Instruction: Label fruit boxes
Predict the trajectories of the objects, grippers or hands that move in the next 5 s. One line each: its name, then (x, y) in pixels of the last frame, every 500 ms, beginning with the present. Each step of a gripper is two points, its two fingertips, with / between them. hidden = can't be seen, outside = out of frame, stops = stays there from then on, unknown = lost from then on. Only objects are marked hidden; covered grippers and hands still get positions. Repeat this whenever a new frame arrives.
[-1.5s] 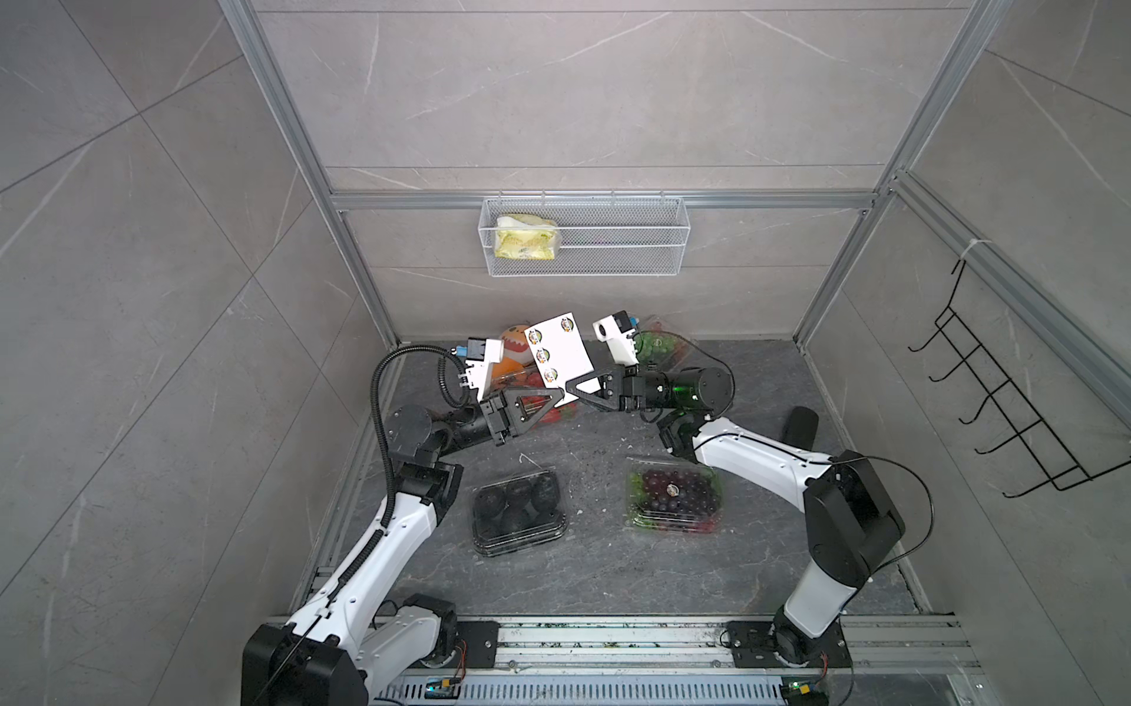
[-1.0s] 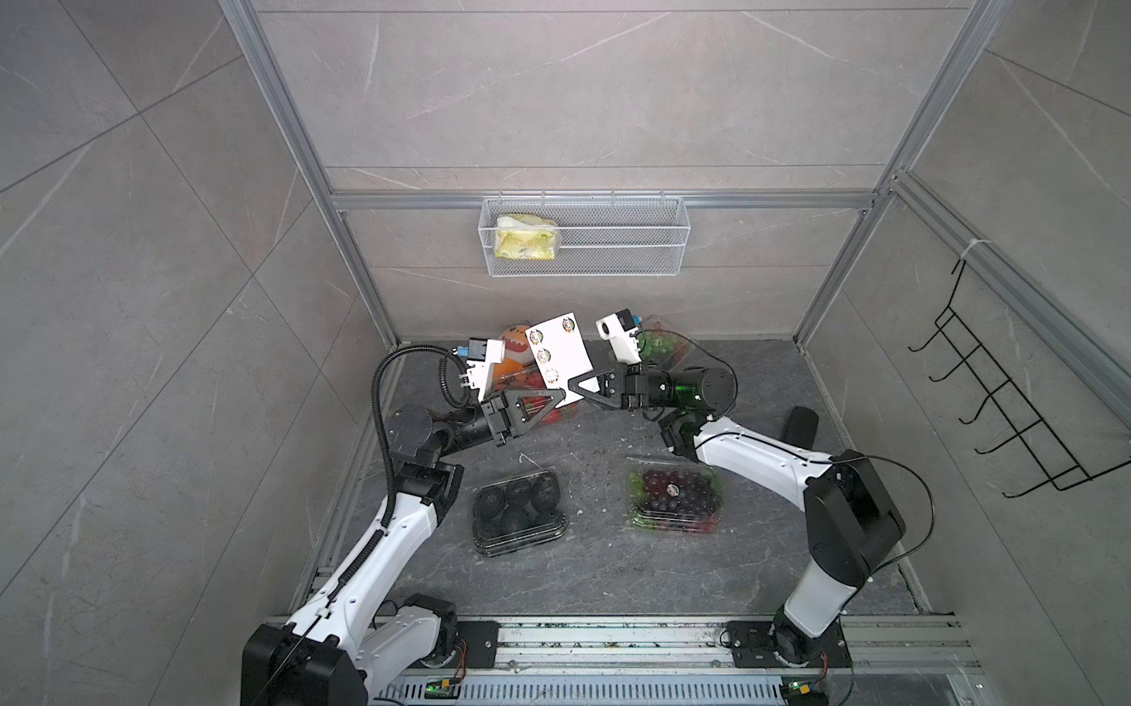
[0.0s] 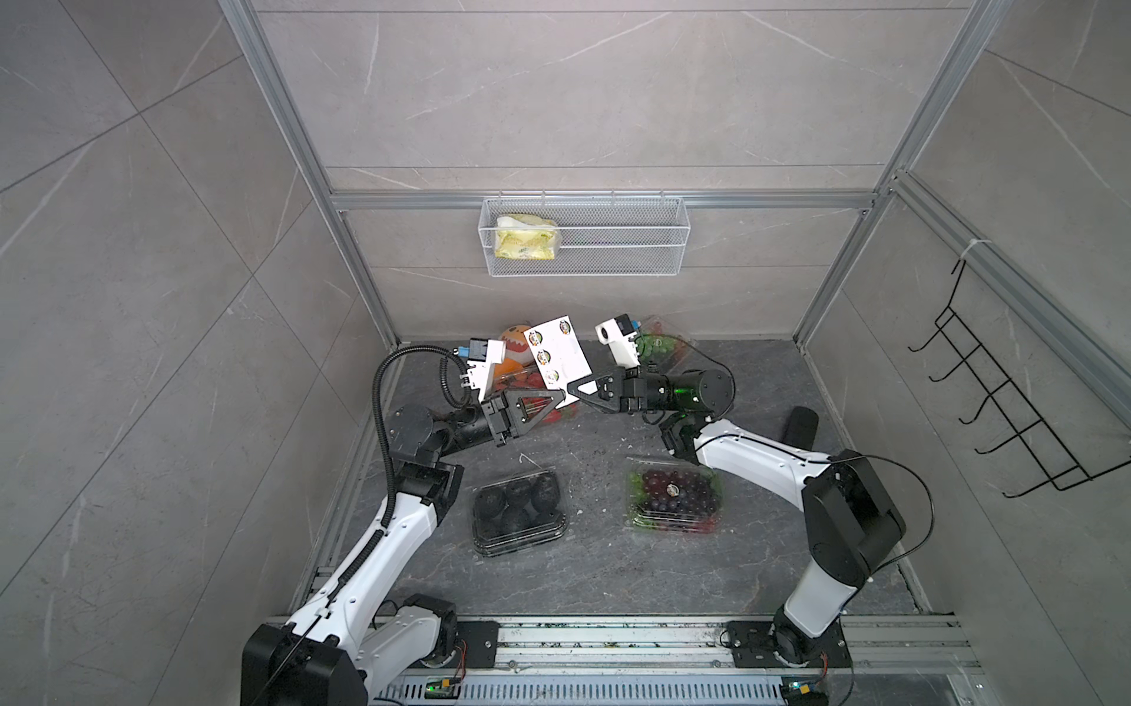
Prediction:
white sticker sheet: (562, 362) (570, 367) (579, 371) (587, 376) stops
round fruit sticker: (560, 397) (567, 402) (574, 407) (581, 411) stops
robot's left gripper: (562, 394)/(562, 394) (562, 396)/(562, 396) (560, 401)/(561, 405) (557, 409)/(559, 410) (573, 415)/(578, 417) (578, 415)/(583, 416) stops
robot's right gripper: (567, 389)/(567, 389) (562, 392)/(561, 392) (572, 396)/(572, 396) (590, 403)/(590, 403) stops

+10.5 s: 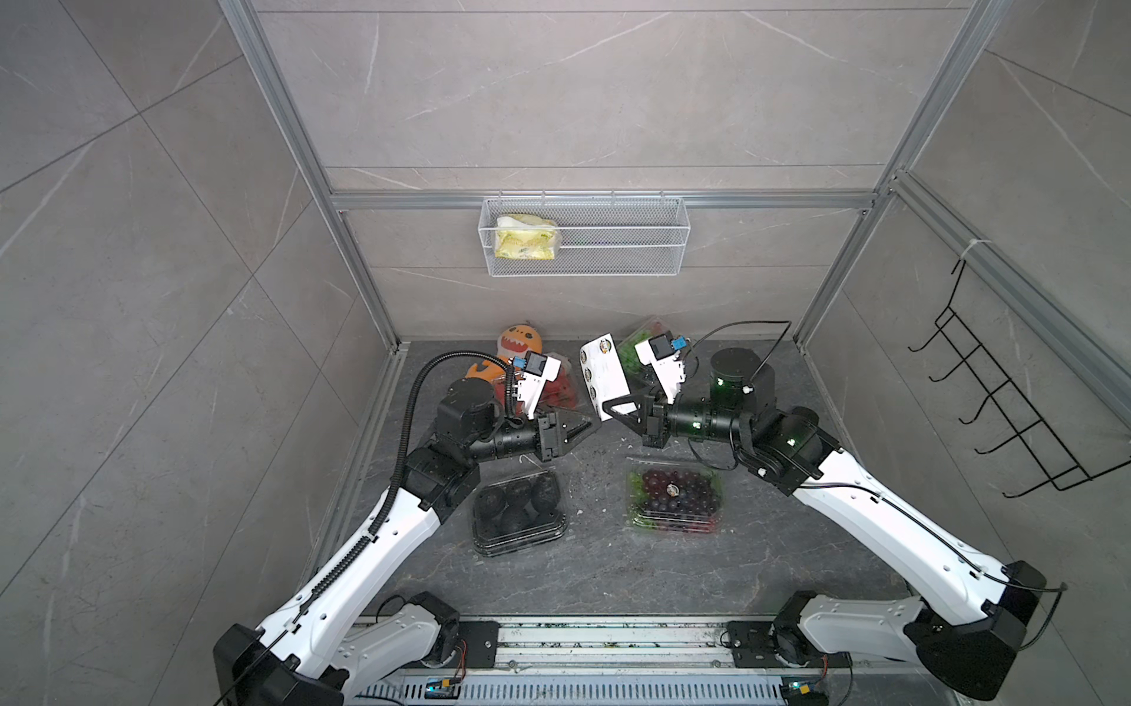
white sticker sheet: (608, 376) (605, 378) (608, 379) (606, 376) (614, 379) (632, 396) (643, 400) stops
round fruit sticker: (601, 409) (599, 413) (597, 413) (591, 410) (565, 405) (559, 375) hidden hidden hidden hidden hidden
robot's left gripper: (594, 420)/(600, 423) (594, 415)/(601, 418) (597, 415)/(597, 415) (589, 413)/(590, 414) (563, 410)/(564, 410) (538, 393)/(539, 394) (529, 390)/(530, 391) (523, 386)/(524, 387) (525, 384)/(526, 385) (528, 387)/(529, 388) (528, 387)/(535, 391)
robot's right gripper: (604, 406)/(604, 405) (601, 408)/(602, 408) (601, 409)/(602, 408) (603, 407)/(604, 406) (610, 407)/(611, 406) (628, 422)/(628, 422) (640, 426)/(640, 426) stops

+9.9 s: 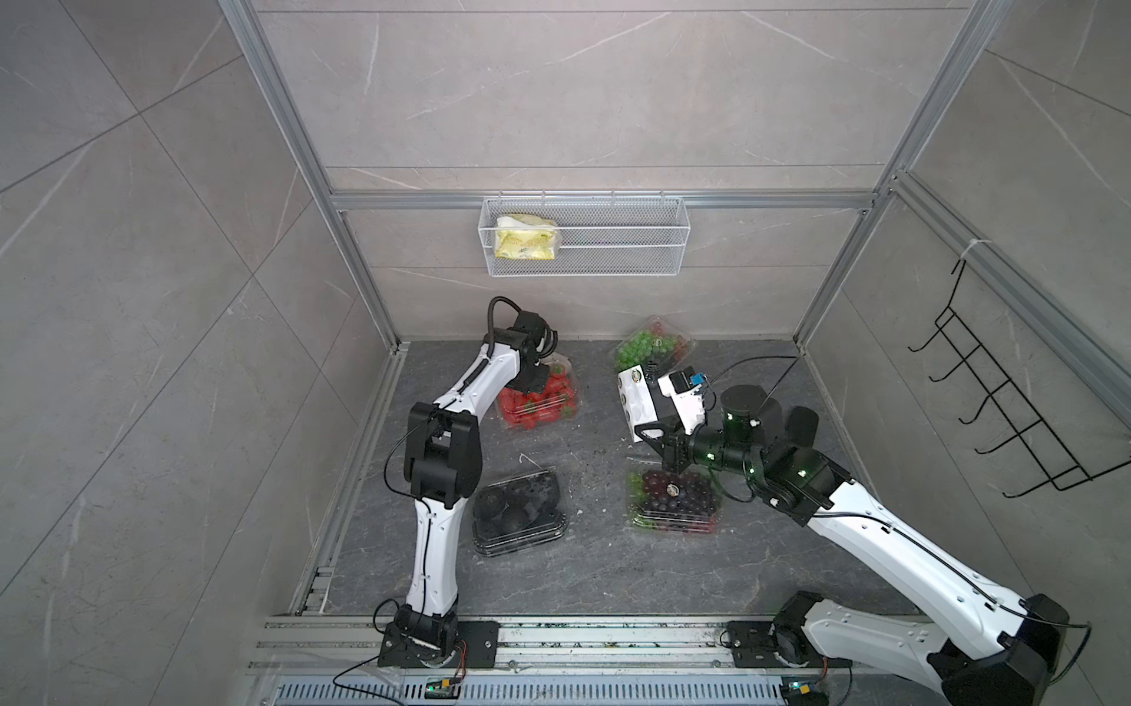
white sticker sheet: (638, 404) (638, 404) (635, 398) (632, 386) (631, 377) (631, 373) (632, 373) (633, 377) stops
robot's left gripper: (526, 386)/(528, 386) (525, 381)/(526, 381) (530, 370)/(540, 370) (570, 390)/(584, 384) (599, 376)/(604, 375) (612, 384)/(614, 383) (614, 384)/(614, 384) (616, 389)/(616, 389) stops
robot's right gripper: (636, 428)/(636, 428) (636, 428)/(636, 428) (631, 427)/(632, 427) (630, 413)/(630, 412) (626, 401)/(626, 401) (626, 399)/(626, 399) (625, 401)/(625, 396) (627, 394)/(627, 390) stops

